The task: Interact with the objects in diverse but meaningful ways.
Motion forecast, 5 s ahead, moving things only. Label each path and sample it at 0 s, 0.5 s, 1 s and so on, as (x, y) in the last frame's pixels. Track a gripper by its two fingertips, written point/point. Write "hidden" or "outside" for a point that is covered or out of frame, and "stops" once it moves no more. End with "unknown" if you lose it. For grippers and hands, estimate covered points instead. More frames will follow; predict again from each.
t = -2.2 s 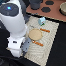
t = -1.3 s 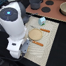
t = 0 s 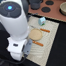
yellow toy bread loaf: hidden hidden (29, 29) (26, 27) (23, 25) (19, 23) (17, 21) (15, 20) (13, 21) (15, 23) (15, 25)
gripper: (24, 50)/(26, 44) (29, 44)/(31, 37) (32, 31)/(33, 24) (29, 27)/(28, 21) (26, 25)/(24, 20) (23, 23)/(21, 18) (21, 21)/(19, 17) (19, 21)/(17, 17) (17, 21)/(15, 18) (17, 23)/(16, 20) (18, 24)/(17, 21)

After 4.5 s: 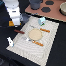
yellow toy bread loaf: (15, 23) (15, 25) (16, 26) (16, 27) stops
gripper: (17, 23)/(16, 20) (18, 24)/(17, 21) (18, 26)/(17, 22) (18, 27)/(17, 21) (18, 23)/(17, 17) (15, 28)/(15, 21) (10, 34)/(14, 26) (8, 37)/(14, 30) (6, 39)/(14, 33) (6, 40)/(14, 34) (6, 41)/(15, 36)

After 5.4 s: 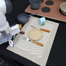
white and blue toy fish: (11, 42) (10, 42) (11, 41) (14, 33) (16, 23) (20, 17) (25, 13) (25, 13) (25, 14) (24, 18) (24, 18)
gripper: (6, 41)/(14, 37) (8, 40)/(10, 39) (9, 40)/(11, 39) (11, 31)/(13, 30) (13, 21)/(15, 20) (17, 15)/(19, 14) (22, 12)/(23, 11) (23, 12)/(24, 11) (23, 13)/(24, 12) (22, 14)/(24, 12) (22, 14)/(25, 9)

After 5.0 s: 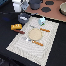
white and blue toy fish: (24, 18) (24, 18) (24, 18) (24, 18) (24, 18) (24, 18) (24, 18) (24, 18) (24, 18) (24, 18) (25, 16)
gray frying pan: (24, 18) (24, 18) (24, 18) (24, 18) (24, 18) (24, 18) (24, 18) (24, 18) (24, 18) (24, 18) (25, 16)
gripper: (22, 14)/(25, 9) (21, 14)/(25, 10) (20, 17)/(25, 13) (19, 20)/(24, 15) (18, 22)/(23, 17) (17, 22)/(23, 17) (17, 23)/(22, 18) (17, 23)/(22, 19) (17, 23)/(22, 19) (19, 23)/(20, 22) (21, 20)/(21, 20)

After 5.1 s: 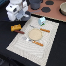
white and blue toy fish: (25, 15) (27, 13) (30, 12) (35, 10) (39, 8) (43, 6) (46, 5) (46, 6) (47, 6) (48, 6) (48, 6)
gray frying pan: (25, 16) (28, 13) (31, 12) (36, 9) (40, 8) (43, 6) (46, 5) (46, 5) (47, 5) (48, 5) (48, 6)
gripper: (21, 19)/(21, 19) (21, 15)/(21, 15) (27, 15)/(27, 15) (32, 14)/(32, 14) (36, 12)/(36, 12) (40, 10)/(40, 10) (43, 9)/(43, 9) (45, 9)/(45, 9) (45, 9)/(45, 9) (45, 9)/(45, 9) (46, 9)/(46, 9)

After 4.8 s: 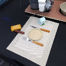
white and blue toy fish: (48, 6) (49, 6) (48, 7) (48, 7) (48, 7) (48, 7) hidden hidden hidden hidden hidden
gray frying pan: (48, 5) (49, 6) (48, 7) stops
gripper: (45, 9)/(45, 9) (46, 10)/(46, 10) (45, 10)/(45, 10) (47, 8)/(48, 6) (48, 4)/outside (51, 3)/outside (48, 10)/(54, 6) (45, 13)/(53, 10) (42, 15)/(51, 12) (41, 17)/(49, 15) (40, 19)/(47, 17)

